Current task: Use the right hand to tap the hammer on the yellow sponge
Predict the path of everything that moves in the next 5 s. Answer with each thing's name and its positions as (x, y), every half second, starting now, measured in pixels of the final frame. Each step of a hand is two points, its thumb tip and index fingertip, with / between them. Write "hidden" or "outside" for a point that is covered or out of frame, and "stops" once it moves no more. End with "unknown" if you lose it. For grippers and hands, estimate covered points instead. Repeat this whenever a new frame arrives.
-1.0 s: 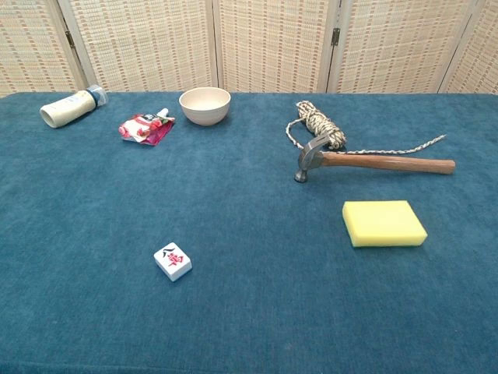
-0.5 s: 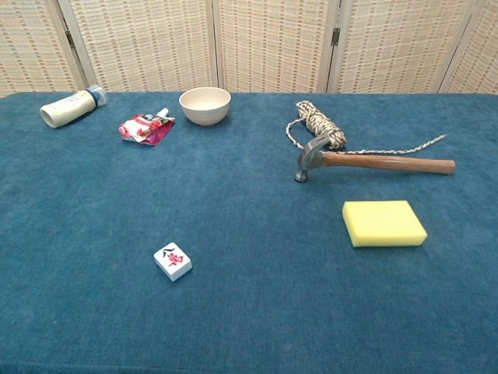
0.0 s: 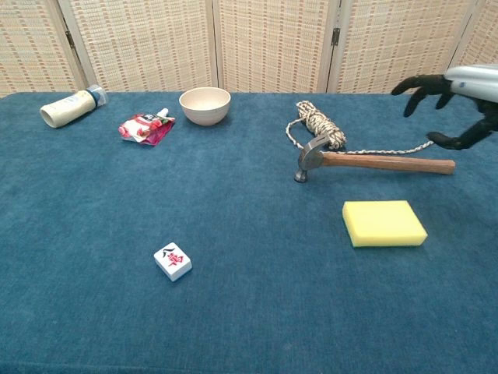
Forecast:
claw hammer with wooden handle: (369, 161) (369, 161) (369, 161) (369, 161) (369, 161) (369, 161) (371, 159) (383, 154) (395, 148) (398, 147) (431, 160)
right robot hand: (428, 136)/(391, 93) (352, 169)/(321, 122) (339, 170)/(332, 153) (344, 169)/(335, 165) (343, 169)/(336, 170) (342, 168)/(337, 171) (344, 168)/(339, 173) (355, 164)/(351, 170) (367, 159)/(363, 166) (373, 157)/(366, 168) (409, 171)/(401, 185)

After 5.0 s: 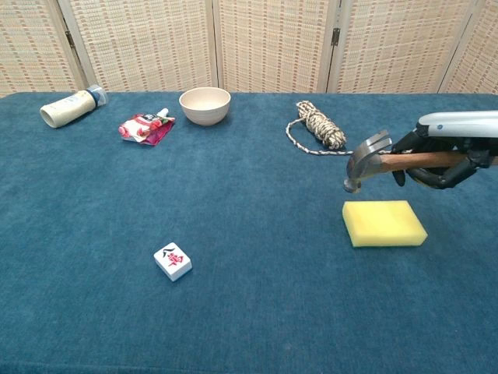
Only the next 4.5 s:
claw hammer with wooden handle: (431, 160) (460, 175) (466, 183) (459, 166) (457, 198) (447, 147) (367, 148) (340, 181) (344, 187) (344, 187)
right robot hand: (409, 171)/(401, 185) (440, 186)/(431, 200) (447, 195)/(439, 209) (438, 177)/(429, 191) (439, 208)/(431, 222) (428, 157)/(419, 170) (349, 159)/(340, 167) (354, 158)/(331, 111) (397, 136)/(372, 72) outside

